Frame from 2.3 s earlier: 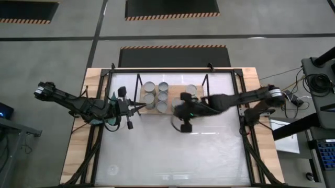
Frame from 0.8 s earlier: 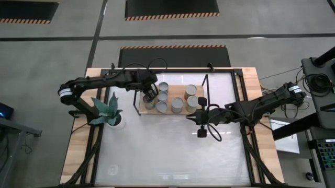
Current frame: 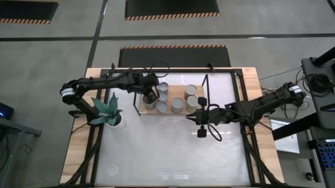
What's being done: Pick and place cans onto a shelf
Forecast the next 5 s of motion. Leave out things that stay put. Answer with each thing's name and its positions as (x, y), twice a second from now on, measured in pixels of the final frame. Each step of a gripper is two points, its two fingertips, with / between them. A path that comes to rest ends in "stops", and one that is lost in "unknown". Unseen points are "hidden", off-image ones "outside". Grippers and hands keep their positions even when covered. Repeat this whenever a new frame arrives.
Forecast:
robot's left gripper: (149, 89)/(149, 89) (150, 92)/(150, 92) (149, 92)/(149, 92) (149, 90)/(149, 90) (155, 109)/(155, 109) (154, 122)/(154, 122) (153, 121)/(153, 121) (153, 121)/(153, 121) (150, 120)/(150, 120) (139, 110)/(139, 110) (137, 104)/(137, 104)
robot's right gripper: (186, 117)/(186, 116) (186, 117)/(186, 116) (186, 117)/(186, 116) (186, 117)/(186, 116) (188, 116)/(188, 116) (189, 113)/(189, 113) (208, 113)/(208, 113) (209, 104)/(209, 104) (207, 110)/(207, 109) stops

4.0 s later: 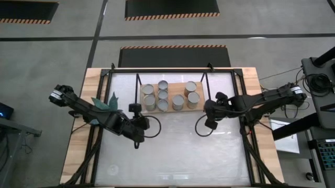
robot's left gripper: (150, 120)/(150, 120) (139, 110)/(139, 110) (137, 104)/(137, 104) (147, 121)/(147, 121) (133, 116)/(133, 116) stops
robot's right gripper: (207, 110)/(207, 109) (208, 111)/(208, 110) (208, 111)/(208, 110) (199, 116)/(199, 115) (213, 116)/(213, 115) (217, 114)/(217, 114) (213, 118)/(213, 118) stops

